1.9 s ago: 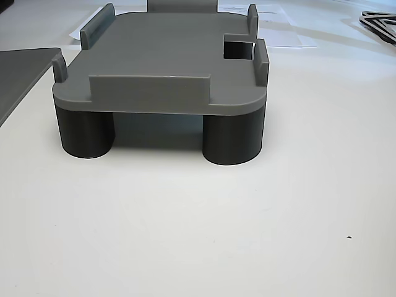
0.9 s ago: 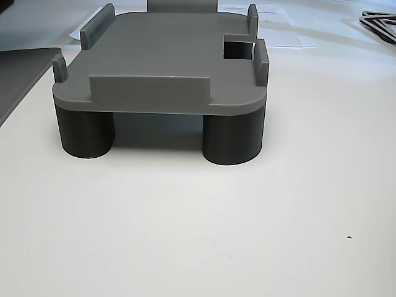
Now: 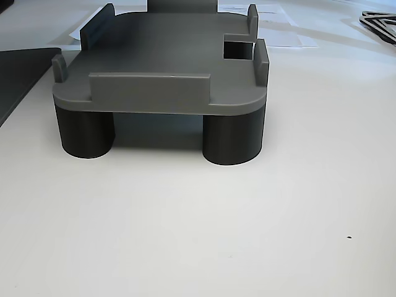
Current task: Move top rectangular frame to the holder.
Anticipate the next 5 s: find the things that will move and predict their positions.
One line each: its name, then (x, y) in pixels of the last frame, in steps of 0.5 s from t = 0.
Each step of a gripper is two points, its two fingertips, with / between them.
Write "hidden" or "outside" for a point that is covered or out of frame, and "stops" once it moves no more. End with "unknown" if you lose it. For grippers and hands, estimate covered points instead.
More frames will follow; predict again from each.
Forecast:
rectangular wooden frame: hidden (173, 0) (179, 11) (178, 19) (175, 25) (173, 29) (171, 34) (169, 39) (169, 48) stops
black robot gripper: outside (99, 11)/(114, 9) (86, 36)/(102, 32) (81, 45)/(98, 41) (79, 50)/(95, 46) (76, 53)/(93, 49) (74, 57)/(90, 53) (72, 59)/(88, 55) outside outside outside

